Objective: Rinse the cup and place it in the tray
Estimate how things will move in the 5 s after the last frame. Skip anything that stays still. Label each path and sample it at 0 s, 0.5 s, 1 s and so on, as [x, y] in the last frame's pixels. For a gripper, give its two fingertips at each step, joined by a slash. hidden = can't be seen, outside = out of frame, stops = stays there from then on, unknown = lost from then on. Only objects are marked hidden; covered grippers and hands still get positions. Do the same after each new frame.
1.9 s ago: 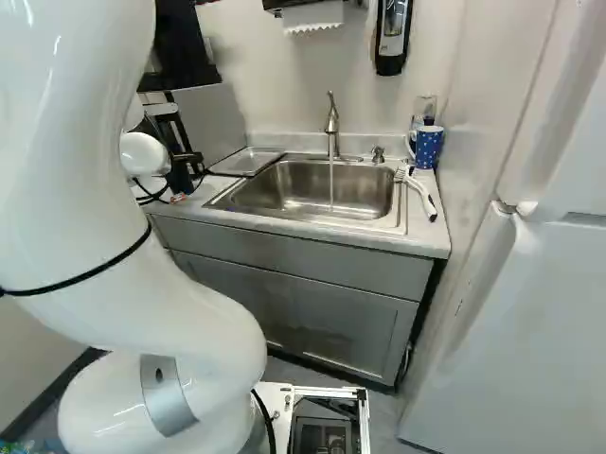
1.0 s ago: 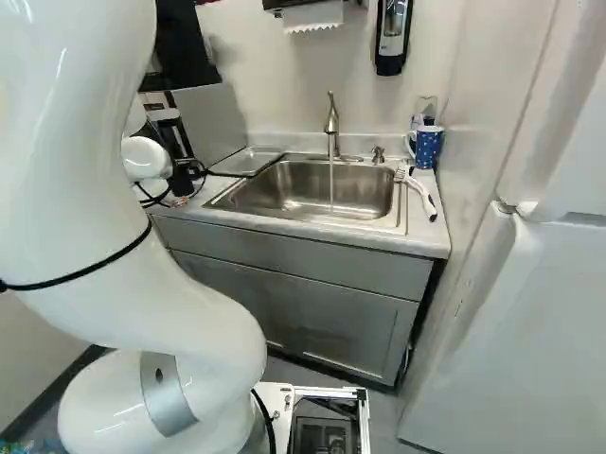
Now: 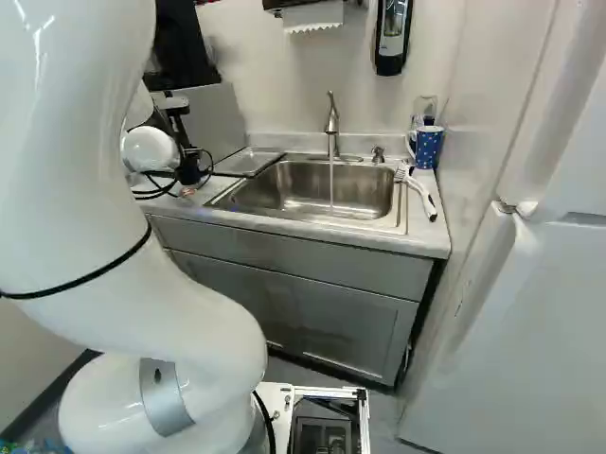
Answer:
dark cup: [187, 166] [200, 153] [215, 145] [230, 141] [244, 139] [258, 138] [272, 140] [284, 149] [291, 158] [295, 163] [299, 166]
robot gripper: [184, 155]/[200, 159] [196, 142]/[213, 146] [211, 134]/[228, 138] [225, 132]/[243, 135] [240, 131]/[258, 134] [253, 130]/[272, 133] [266, 132]/[286, 136] [279, 141]/[299, 145] [285, 150]/[305, 154] [289, 155]/[309, 159] [293, 159]/[312, 163]

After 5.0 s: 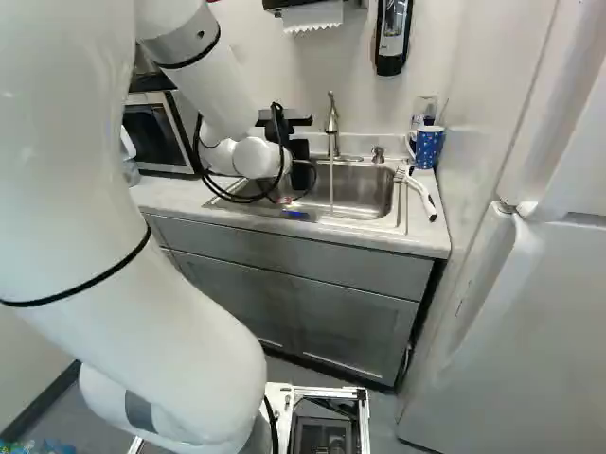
dark cup: [299, 166] [305, 171] [313, 176] [319, 178] [324, 177] stops
robot gripper: [293, 159]/[312, 163] [299, 164]/[319, 168] [305, 169]/[326, 173] [312, 170]/[332, 174] [316, 170]/[337, 173] stops

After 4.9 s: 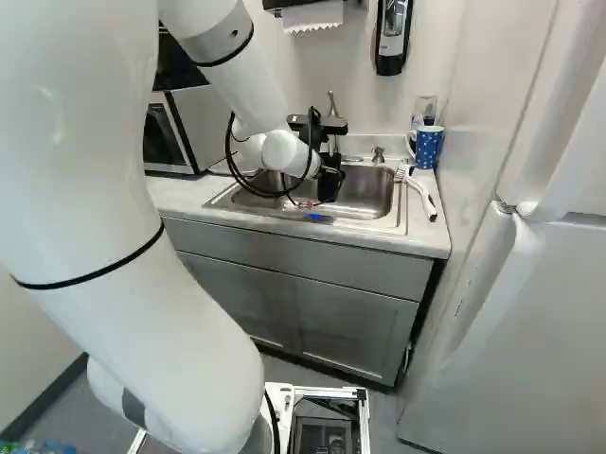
dark cup: [329, 177] [329, 177] [329, 177] [329, 177] [329, 177] [329, 177] [329, 177] [325, 177] [314, 175] [302, 168] [293, 157]
robot gripper: [321, 169]/[342, 173] [321, 169]/[342, 173] [321, 169]/[342, 173] [321, 169]/[342, 173] [321, 169]/[342, 173] [321, 169]/[342, 173] [321, 169]/[342, 173] [318, 169]/[338, 173] [307, 168]/[328, 171] [296, 160]/[316, 164] [286, 150]/[307, 153]

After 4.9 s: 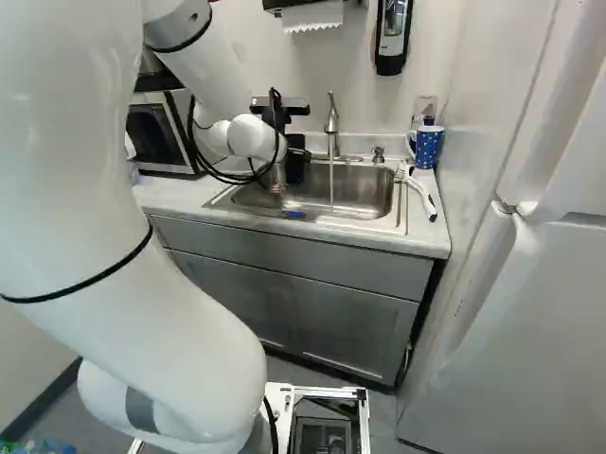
dark cup: [294, 159] [292, 149] [290, 140] [289, 129] [288, 125] [288, 124] [289, 124] [289, 123] stops
robot gripper: [287, 151]/[308, 155] [284, 143]/[306, 146] [283, 133]/[304, 137] [281, 123]/[303, 126] [281, 117]/[303, 123] [281, 116]/[302, 126] [282, 115]/[301, 128] [284, 113]/[299, 132] [288, 111]/[296, 135] [291, 110]/[292, 135] [294, 110]/[289, 135]

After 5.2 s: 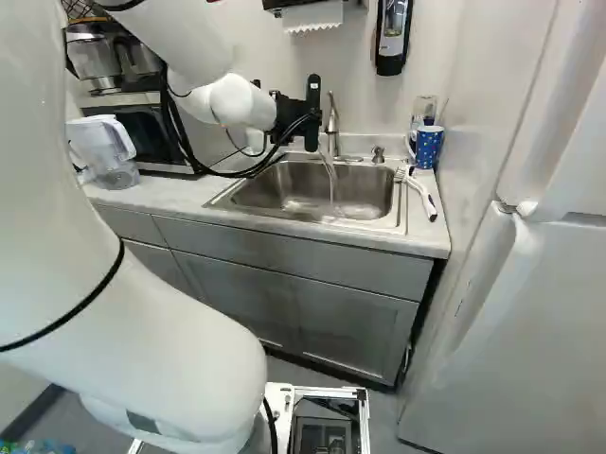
robot gripper: [295, 110]/[288, 134] [297, 111]/[286, 133] [297, 111]/[286, 133] [297, 111]/[286, 133] [297, 111]/[286, 133] [297, 111]/[286, 134] [295, 110]/[288, 134] [291, 110]/[292, 135] [288, 111]/[296, 134] [286, 113]/[298, 132] [283, 115]/[301, 128]

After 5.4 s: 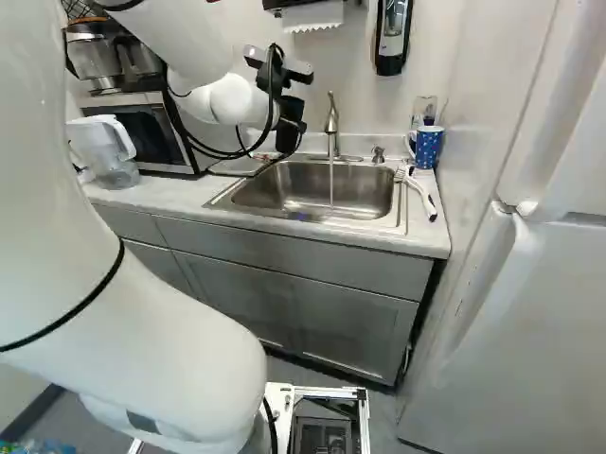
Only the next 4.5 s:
dark cup: [289, 124] [288, 125] [285, 124] [276, 123] [264, 122] [253, 122] [242, 122] [233, 130] [235, 139] [236, 143]
robot gripper: [281, 116]/[303, 126] [281, 118]/[303, 122] [277, 117]/[300, 120] [269, 116]/[291, 119] [258, 115]/[279, 118] [247, 114]/[268, 117] [236, 114]/[257, 117] [228, 122]/[247, 125] [230, 131]/[249, 134] [228, 135]/[253, 139]

